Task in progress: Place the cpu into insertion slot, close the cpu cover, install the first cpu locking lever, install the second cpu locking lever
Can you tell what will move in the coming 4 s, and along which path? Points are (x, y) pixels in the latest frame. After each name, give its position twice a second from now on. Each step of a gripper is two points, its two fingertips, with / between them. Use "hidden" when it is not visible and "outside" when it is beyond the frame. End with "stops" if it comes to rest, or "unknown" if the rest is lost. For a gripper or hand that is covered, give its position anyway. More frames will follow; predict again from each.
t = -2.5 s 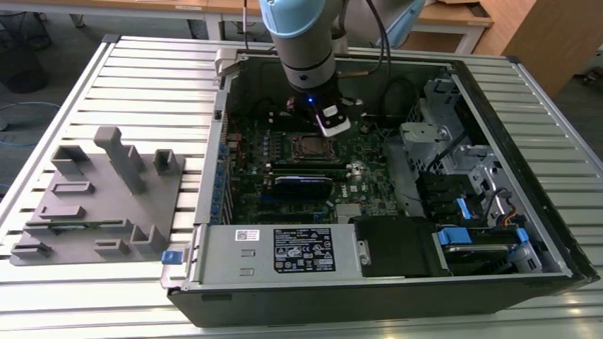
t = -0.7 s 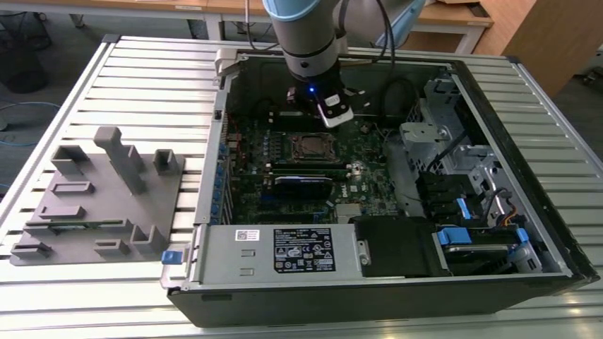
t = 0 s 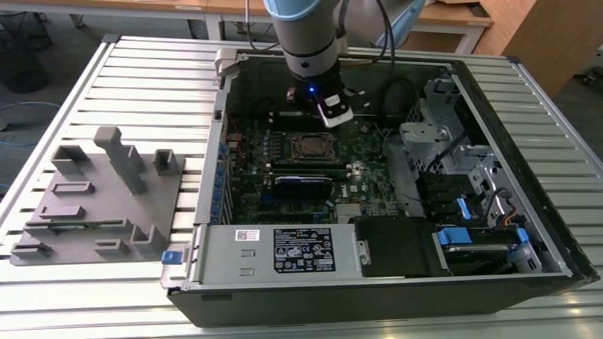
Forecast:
gripper: (326, 130)/(326, 130) (320, 131)/(320, 131) (317, 132)/(317, 132) (317, 137)/(317, 137) (317, 143)/(317, 143) (317, 149)/(317, 149) (314, 153)/(314, 153) (310, 153)/(310, 153) (309, 149)/(309, 149)

